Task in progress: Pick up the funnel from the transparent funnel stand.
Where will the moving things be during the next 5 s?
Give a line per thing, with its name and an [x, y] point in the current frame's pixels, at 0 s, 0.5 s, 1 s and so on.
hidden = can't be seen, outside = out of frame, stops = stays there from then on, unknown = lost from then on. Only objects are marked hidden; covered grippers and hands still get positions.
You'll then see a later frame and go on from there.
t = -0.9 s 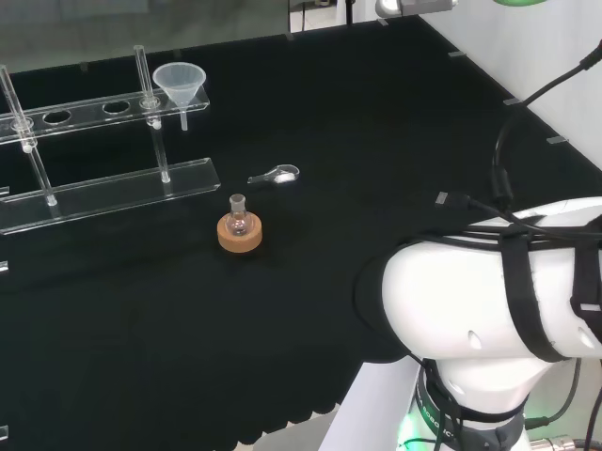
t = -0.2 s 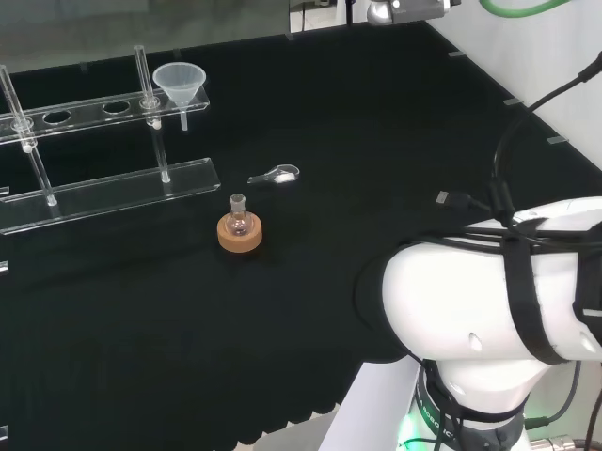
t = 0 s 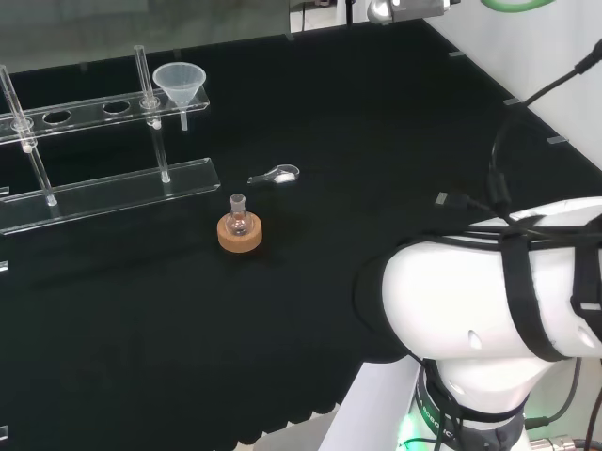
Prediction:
robot's hand: outside outside outside [197, 8] [147, 33] [127, 28] [133, 44] [129, 54] [129, 60] [133, 45] [136, 62]

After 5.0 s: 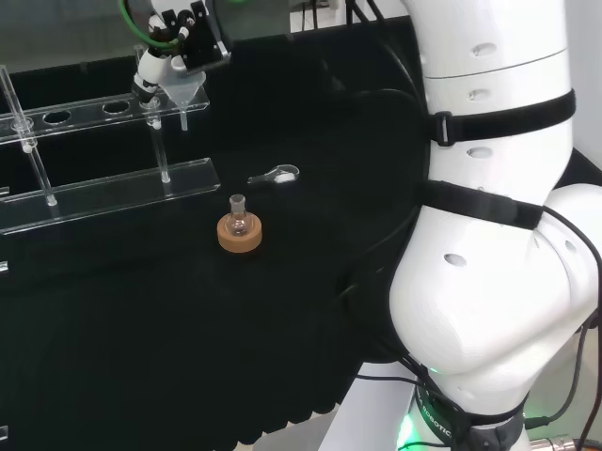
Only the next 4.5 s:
translucent plastic funnel: [181, 88] [181, 88] [181, 88] [180, 88] [180, 91] [181, 93] [181, 94] [180, 81] [180, 65] [180, 49]
robot's hand: [136, 62] [132, 70] [142, 72] [144, 75] [154, 78] [165, 74] [166, 77] [161, 85] [167, 84] [165, 43]

